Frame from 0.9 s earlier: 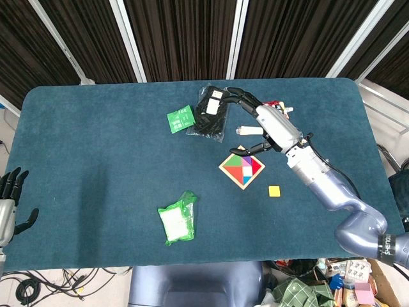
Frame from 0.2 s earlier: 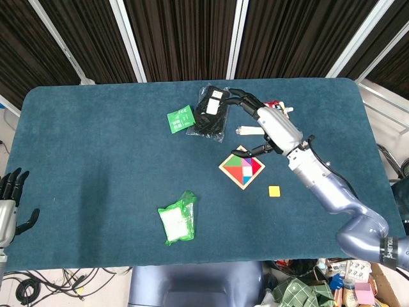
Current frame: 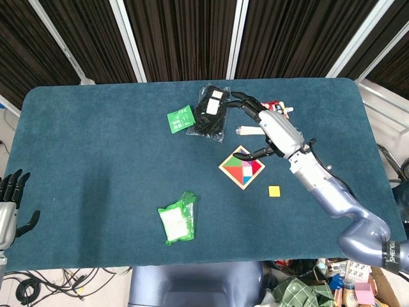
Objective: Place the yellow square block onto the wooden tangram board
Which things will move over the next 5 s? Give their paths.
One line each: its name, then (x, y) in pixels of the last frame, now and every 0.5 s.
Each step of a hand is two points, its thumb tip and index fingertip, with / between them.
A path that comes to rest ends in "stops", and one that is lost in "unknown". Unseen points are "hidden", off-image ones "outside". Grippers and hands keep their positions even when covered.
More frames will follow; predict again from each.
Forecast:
yellow square block: (274, 191) (274, 191) (274, 191) (274, 191) (274, 191) (273, 191) (273, 190) (267, 182) (253, 170) (248, 168) (249, 170)
right robot hand: (234, 155)/(226, 105) (245, 158)/(237, 110) (282, 187)/(275, 153) (281, 198)/(277, 178) (279, 199)/(277, 184) (276, 198)/(275, 185) (273, 196)/(273, 184) (268, 188)/(267, 175) (255, 176)/(253, 163) (250, 174)/(248, 161) (250, 176)/(248, 164)

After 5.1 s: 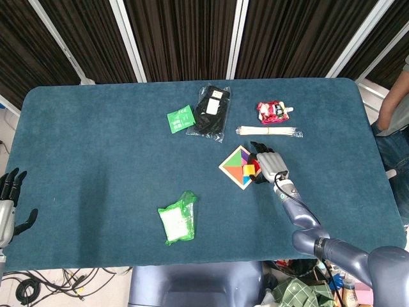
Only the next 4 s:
right robot hand: (250, 176)/(249, 164) (249, 177)/(247, 164) (249, 176)/(247, 164) (248, 177)/(247, 164) (248, 177)/(246, 165) (248, 177)/(246, 164) (248, 175)/(245, 163) (249, 176)/(245, 162) (248, 173)/(243, 157)

